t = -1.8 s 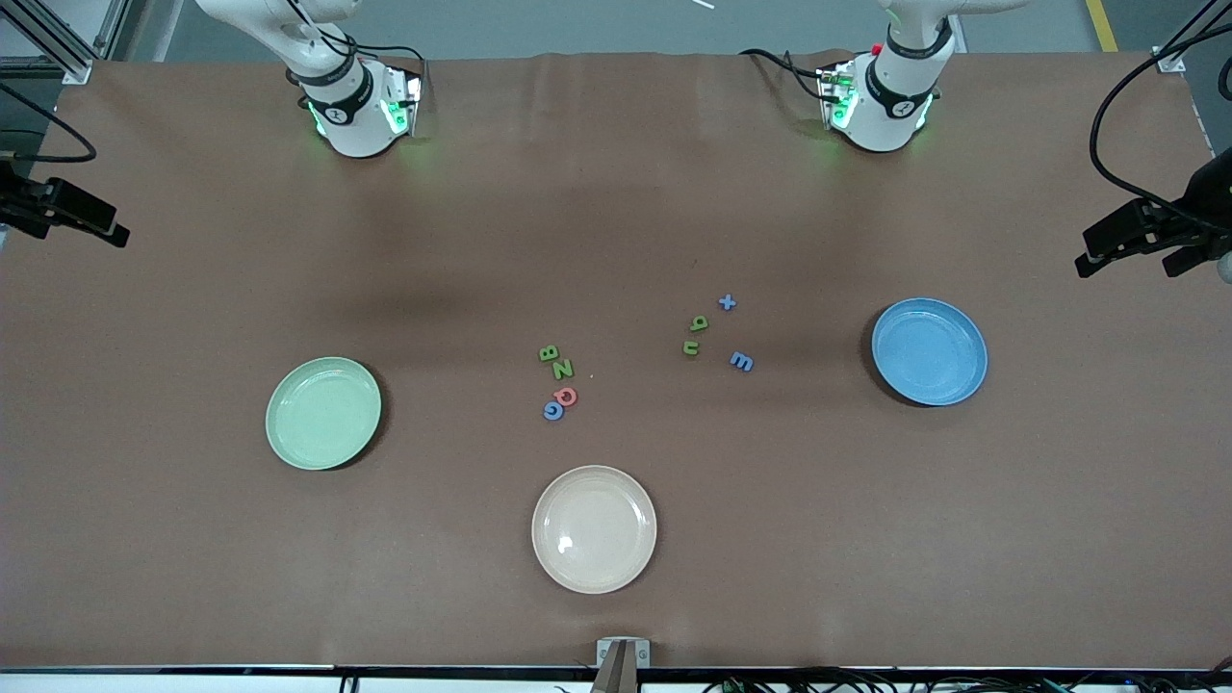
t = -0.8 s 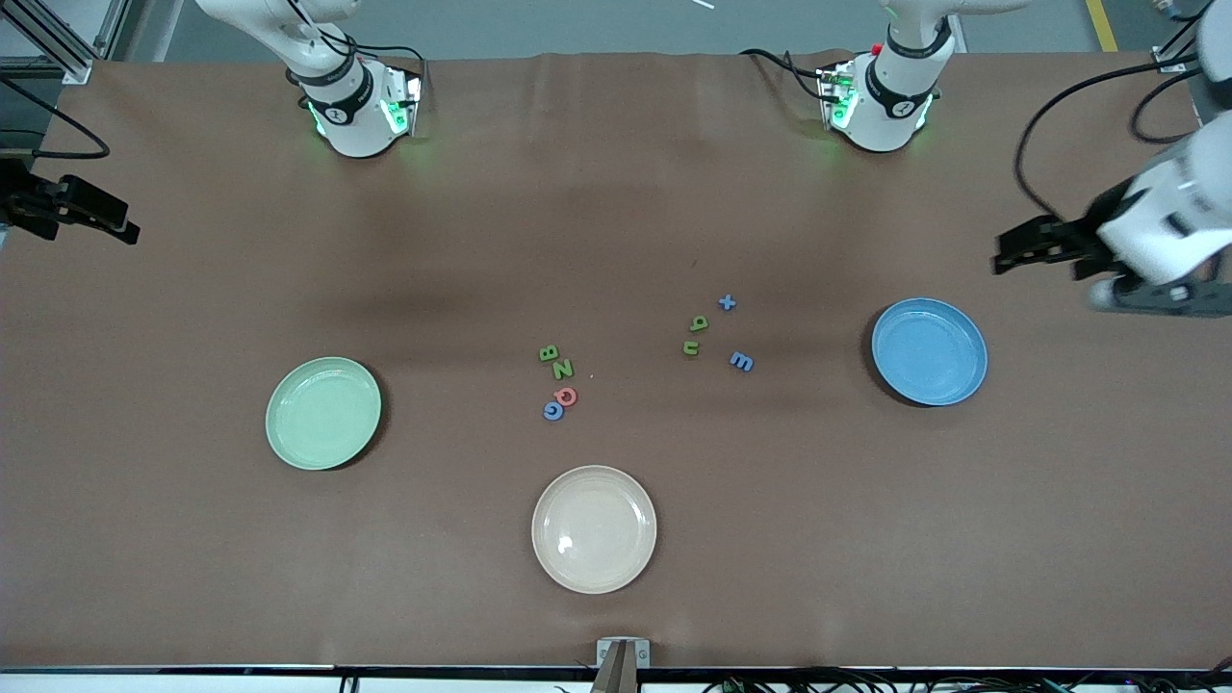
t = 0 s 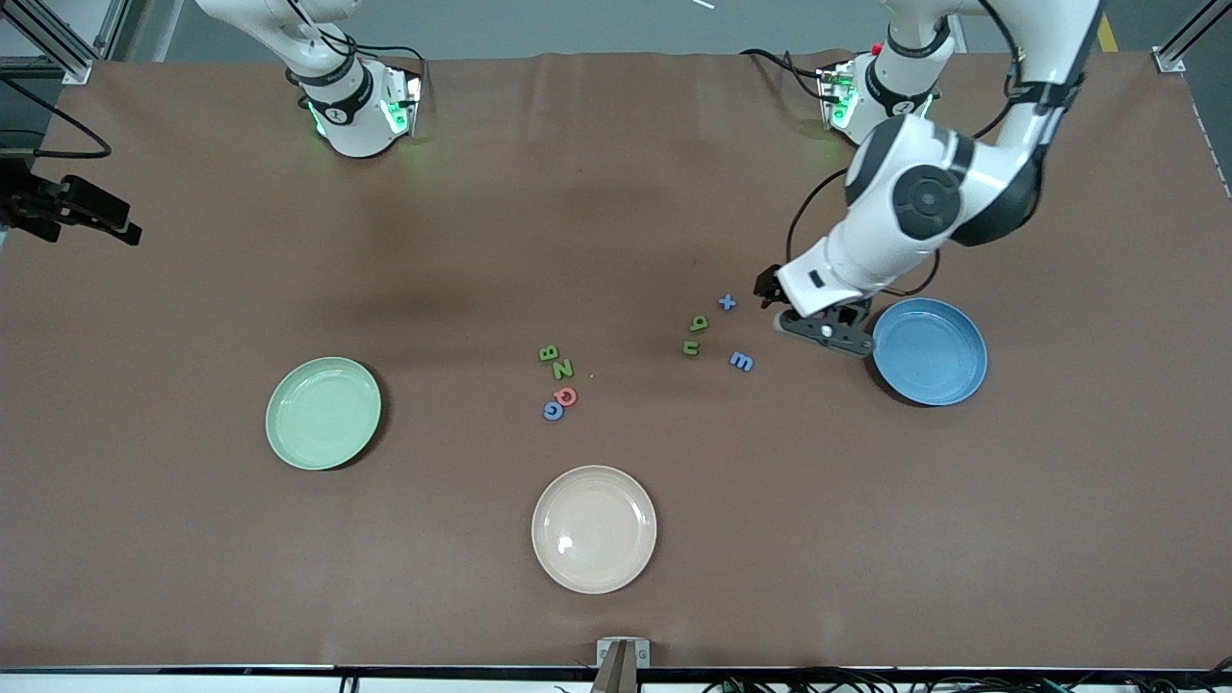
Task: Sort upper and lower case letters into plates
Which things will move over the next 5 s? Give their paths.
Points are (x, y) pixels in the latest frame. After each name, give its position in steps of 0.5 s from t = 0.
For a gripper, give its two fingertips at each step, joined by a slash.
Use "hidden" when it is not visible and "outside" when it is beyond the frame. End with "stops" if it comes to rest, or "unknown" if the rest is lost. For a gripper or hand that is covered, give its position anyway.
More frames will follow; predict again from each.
robot's left gripper: (765, 305)/(819, 323) (734, 321)/(782, 341) (727, 334)/(773, 354) (728, 352)/(772, 369) (728, 356)/(763, 369) (733, 361)/(754, 368) (742, 369)/(763, 375) (847, 365)/(871, 372) (939, 348)/(962, 358) (935, 343)/(955, 354) (924, 344)/(943, 355)
robot's right gripper: (63, 236)/(138, 238) (68, 238)/(142, 239) (67, 240)/(142, 237) (67, 238)/(141, 235) (71, 261)/(145, 259) (97, 327)/(163, 330) (138, 348)/(199, 355) (300, 357)/(344, 390) (415, 352)/(443, 391) (476, 352)/(492, 383) (514, 347)/(528, 378)

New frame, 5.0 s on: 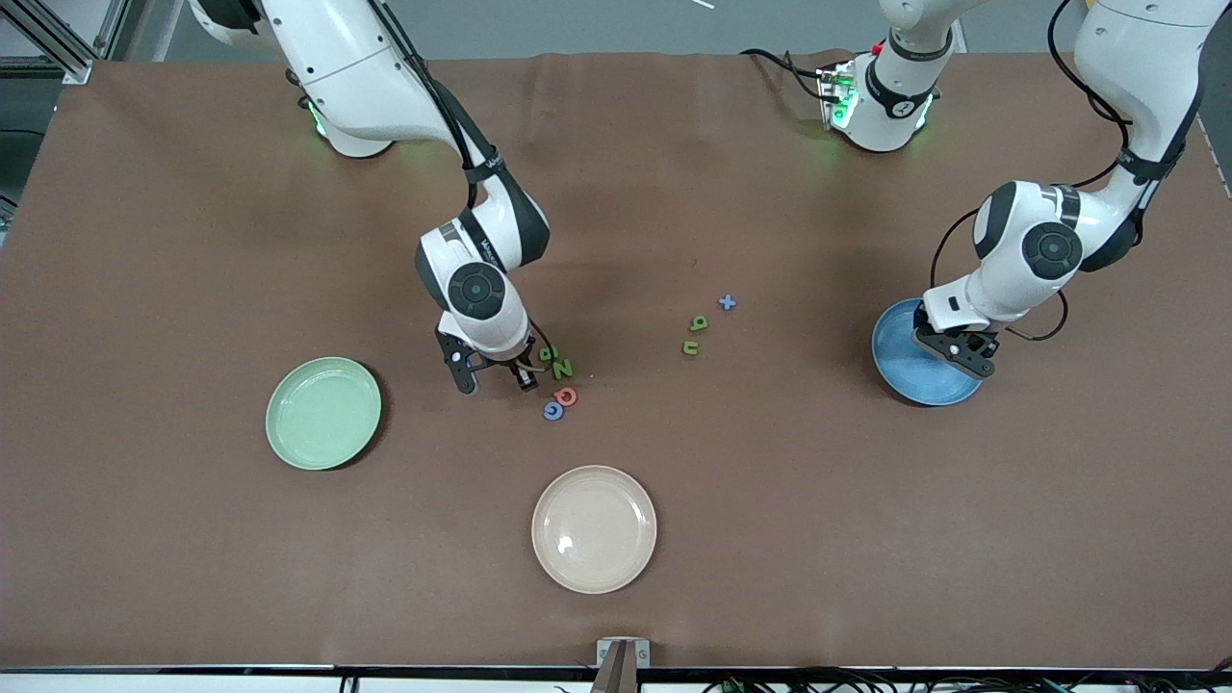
robot's left gripper: (924, 344)/(943, 355) (923, 342)/(942, 353) (917, 331)/(961, 356) (816, 318)/(867, 339) (725, 292)/(773, 308) (703, 290)/(750, 298) (706, 298)/(752, 303) (708, 301)/(744, 305) (712, 304)/(734, 307) (714, 306)/(731, 308) (762, 333)/(780, 335)
robot's right gripper: (513, 347)/(528, 378) (533, 340)/(546, 370) (541, 340)/(552, 367) (538, 342)/(549, 369) (530, 351)/(542, 377) (536, 345)/(549, 370) (545, 342)/(556, 363) (514, 360)/(521, 372) (375, 373)/(386, 384) (314, 377)/(325, 385) (330, 377)/(341, 384)

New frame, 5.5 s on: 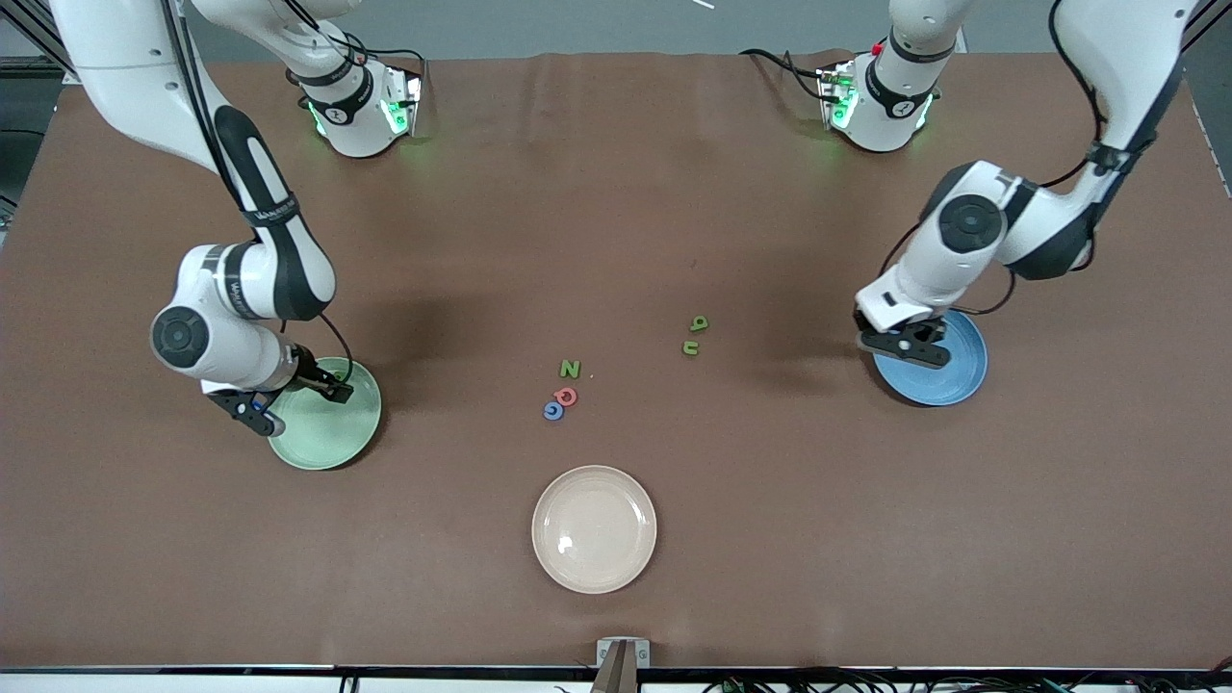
robot's left gripper: (872, 341)/(891, 347) (935, 333)/(953, 341) (945, 334)/(962, 344) (942, 341)/(958, 351) (933, 339)/(969, 360) (883, 317)/(937, 336) (749, 303)/(804, 307) (682, 307)/(732, 297) (669, 319)/(715, 306) (672, 333)/(717, 320) (677, 330)/(711, 320)
robot's right gripper: (315, 369)/(347, 390) (403, 368)/(440, 402) (488, 381)/(518, 419) (521, 390)/(551, 427) (533, 396)/(558, 428) (545, 400)/(562, 422) (529, 405)/(540, 419) (414, 400)/(428, 413) (341, 401)/(356, 411) stops

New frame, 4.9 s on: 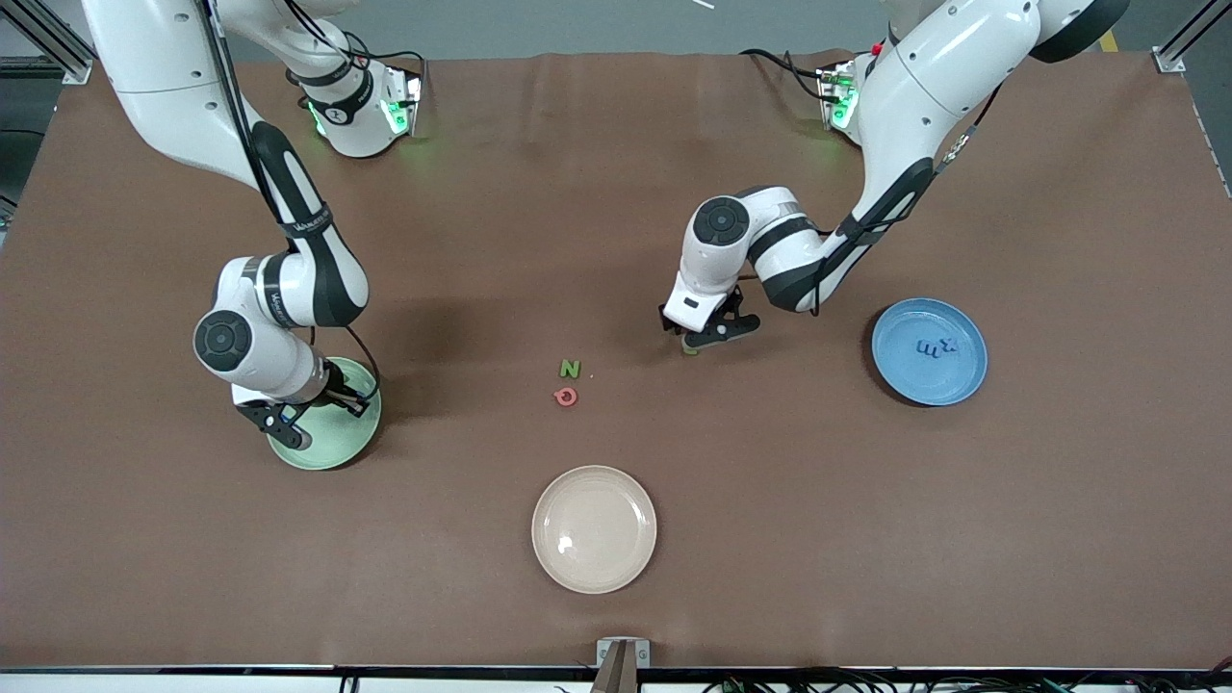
robot's left gripper: (677, 330)/(712, 320) (681, 330)/(706, 323) (685, 330)/(702, 325) (698, 340)/(716, 334) (765, 337)/(785, 332) (868, 325)/(889, 323) (910, 329)/(931, 328) (911, 334)/(930, 334) (904, 330)/(923, 331) (892, 332)/(931, 335) (830, 317)/(883, 321)
robot's right gripper: (349, 396)/(363, 405) (342, 397)/(355, 407) (334, 387)/(370, 413) (423, 375)/(459, 409) (511, 372)/(540, 411) (541, 383)/(560, 424) (555, 381)/(571, 420) (566, 388)/(575, 411) (516, 401)/(526, 417) (366, 395)/(380, 408) (303, 391)/(318, 401)

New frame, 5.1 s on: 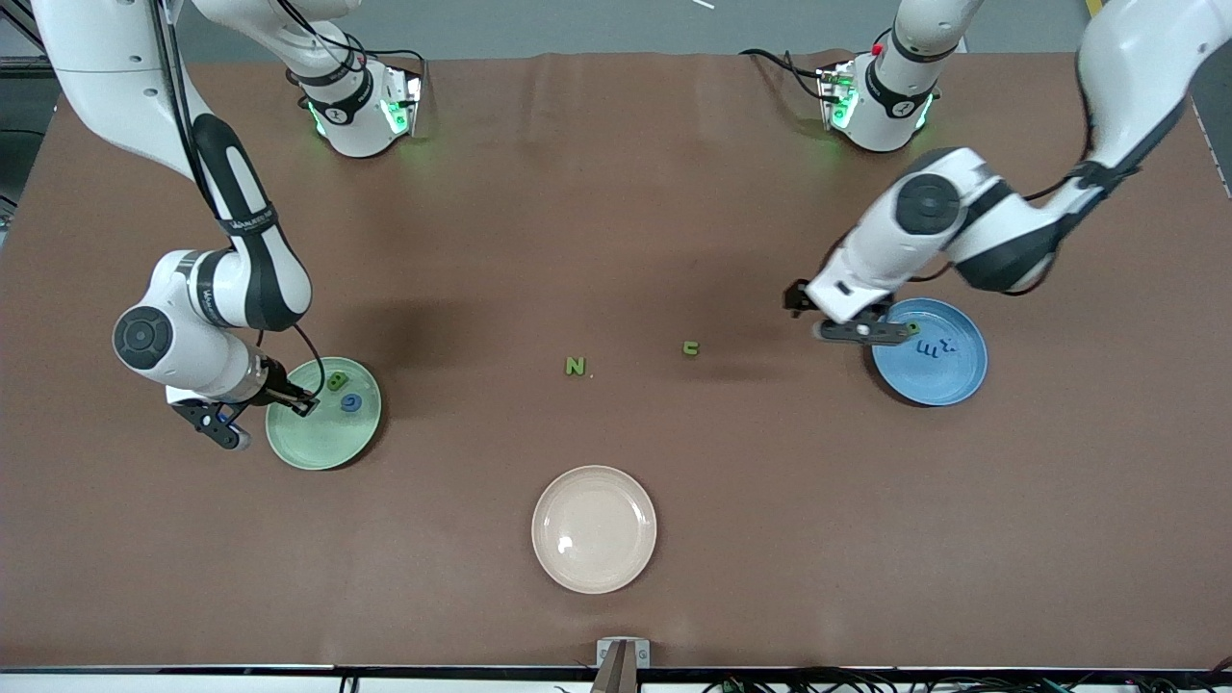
robot's left gripper: (798, 314)/(851, 317) (686, 329)/(737, 332) (667, 347)/(716, 349) (671, 354)/(705, 356) (674, 353)/(704, 355) (683, 354)/(698, 354) (688, 350)/(702, 350) (778, 359)/(794, 358) (896, 370)/(911, 371) (909, 377)/(923, 379) (910, 375)/(924, 377)
robot's right gripper: (299, 394)/(313, 404) (301, 399)/(315, 409) (300, 395)/(321, 409) (361, 370)/(399, 406) (495, 341)/(522, 382) (539, 338)/(552, 384) (559, 346)/(566, 390) (569, 347)/(575, 388) (577, 357)/(580, 376) (552, 381)/(557, 398) (433, 404)/(443, 420)

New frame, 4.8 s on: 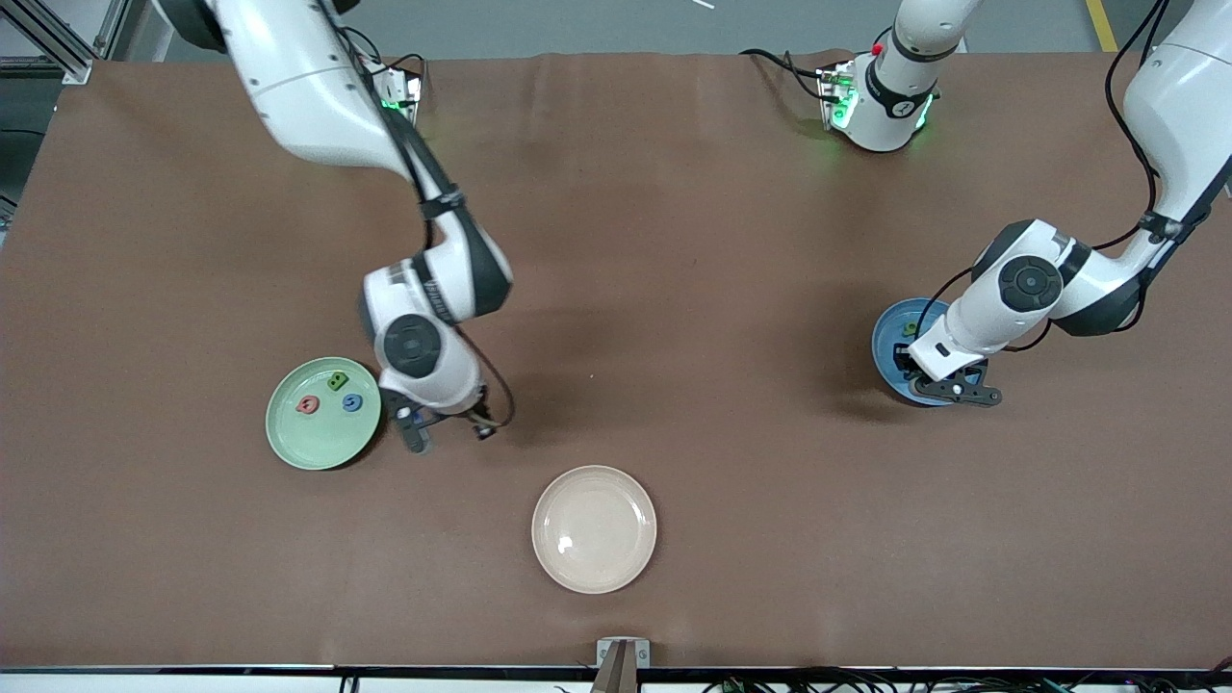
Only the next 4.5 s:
robot's left gripper: (909, 376)/(923, 378) (911, 373)/(925, 376) (900, 372)/(939, 378) (895, 372)/(947, 381) (907, 368)/(960, 375) (926, 362)/(979, 370) (978, 339)/(1034, 350) (996, 328)/(1055, 339) (1022, 315)/(1085, 325) (1048, 290)/(1117, 299)
robot's right gripper: (480, 401)/(488, 417) (344, 405)/(356, 419) (310, 414)/(323, 426) (317, 420)/(329, 432) (320, 420)/(333, 432) (312, 411)/(339, 436) (245, 398)/(297, 413) (164, 392)/(225, 402) (102, 354)/(170, 366) (83, 353)/(153, 365)

